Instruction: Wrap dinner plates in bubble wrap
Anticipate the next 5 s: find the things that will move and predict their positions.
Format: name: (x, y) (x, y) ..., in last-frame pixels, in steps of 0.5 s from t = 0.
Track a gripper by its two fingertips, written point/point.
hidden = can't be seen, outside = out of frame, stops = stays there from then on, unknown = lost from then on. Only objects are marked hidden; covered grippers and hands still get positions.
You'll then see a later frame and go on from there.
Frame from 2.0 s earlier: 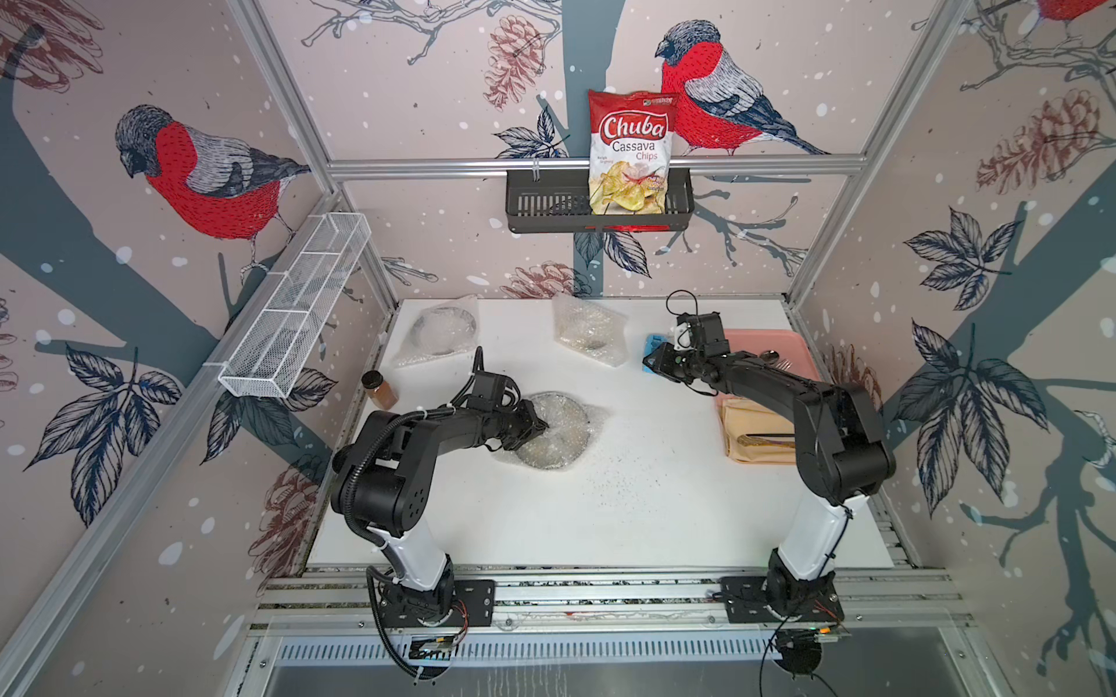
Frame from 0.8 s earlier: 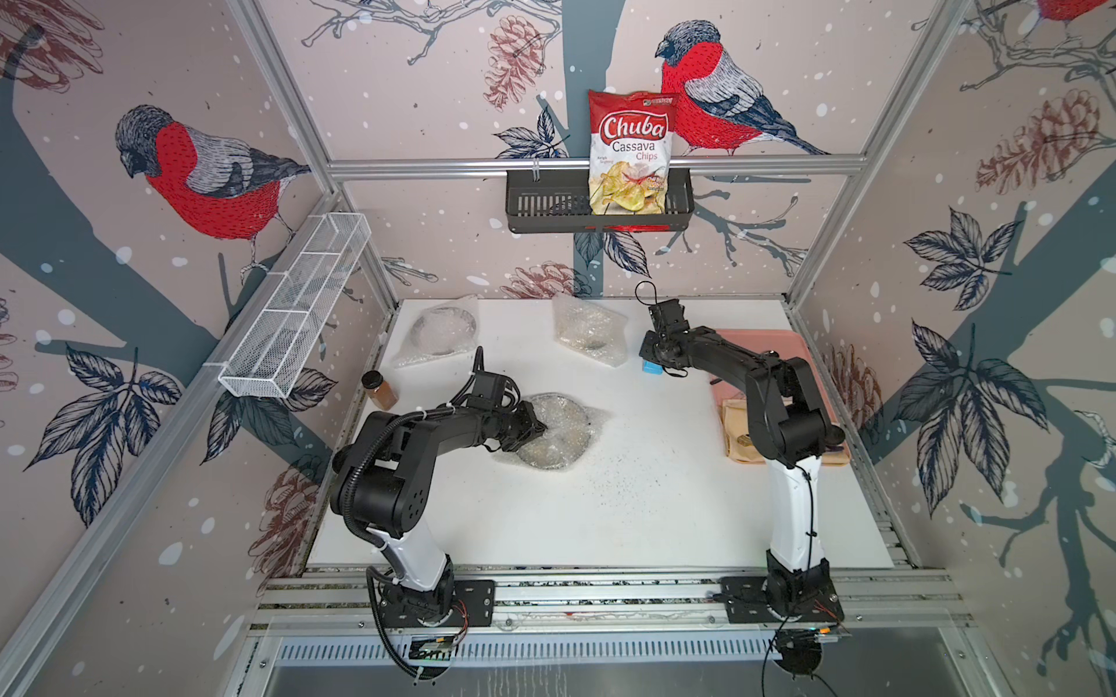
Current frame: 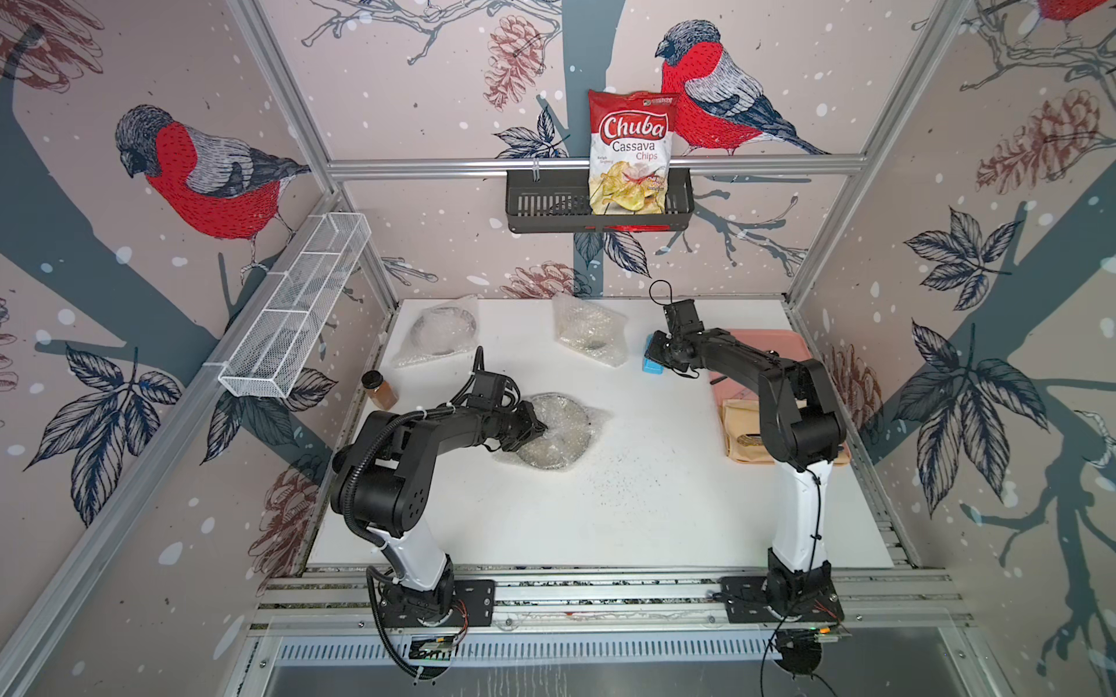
robot's right gripper: (655, 354)/(655, 354) (656, 355)/(656, 355) (655, 366)/(655, 367) (655, 384)/(656, 384) (661, 387)/(662, 387) (655, 401)/(655, 401) (644, 386)/(644, 386) (564, 411)/(564, 411) (552, 428)/(552, 428) (556, 442)/(556, 442) (555, 442)/(555, 442)

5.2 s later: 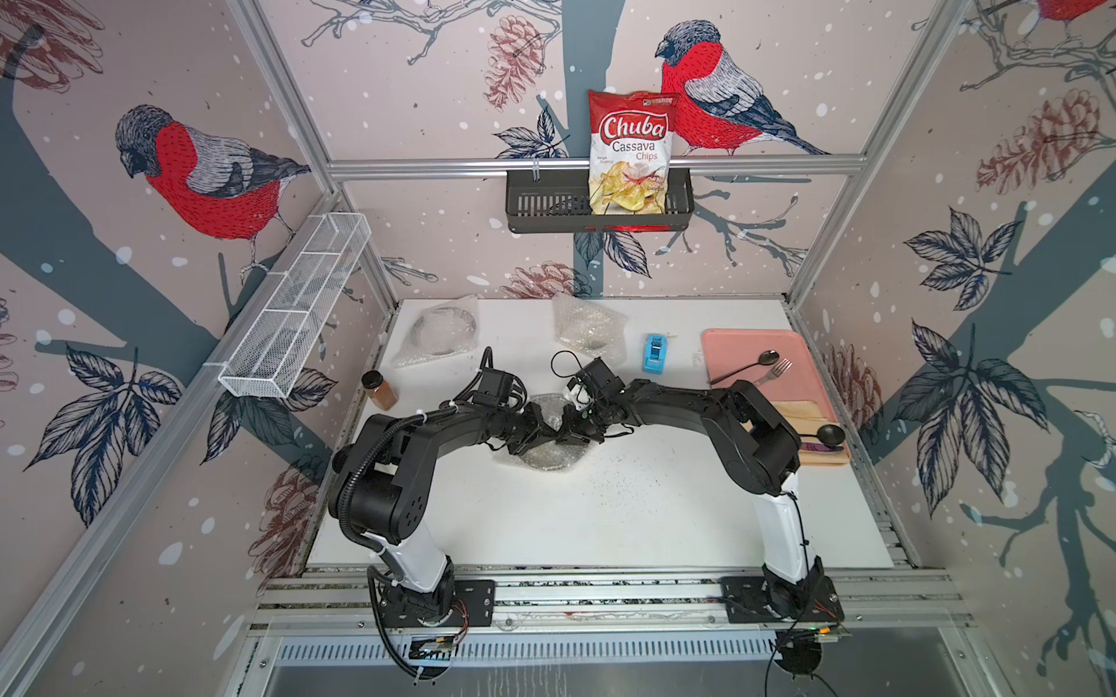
robot's left gripper: (557, 434)/(557, 434) (554, 429)/(554, 429) (555, 425)/(555, 425) (551, 431)/(551, 431) (551, 431)/(551, 431) (552, 431)/(552, 431) (552, 430)/(552, 430) (546, 416)/(546, 416) (491, 402)/(491, 402) (425, 424)/(454, 407) (419, 421)/(460, 409)
robot's right gripper: (554, 442)/(555, 442) (553, 443)/(554, 443) (552, 443)/(552, 443) (556, 437)/(561, 438) (553, 432)/(554, 432) (557, 450)/(557, 450) (556, 454)/(557, 454) (595, 408)/(597, 408) (659, 384)/(663, 385) (695, 384)/(735, 392) (735, 382)/(778, 393)

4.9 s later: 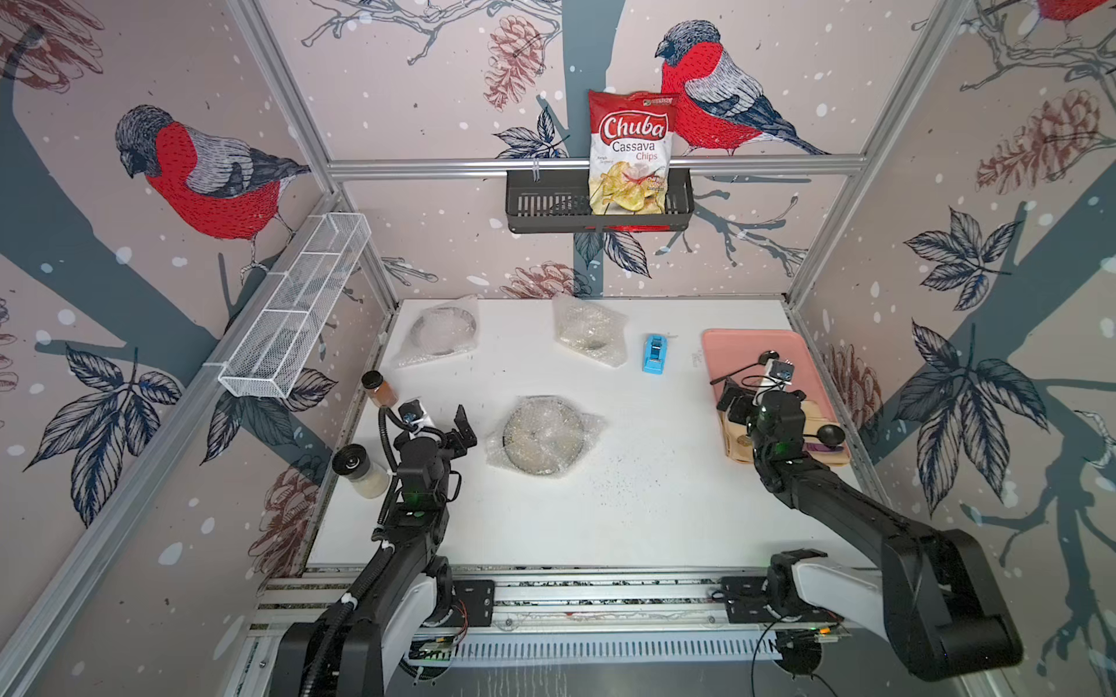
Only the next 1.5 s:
robot's left gripper: (419, 420)/(460, 407) (417, 416)/(460, 405) (419, 390)/(461, 381) (419, 395)/(460, 384)
robot's right gripper: (730, 380)/(772, 391) (739, 393)/(782, 404) (747, 384)/(789, 398) (749, 395)/(792, 407)

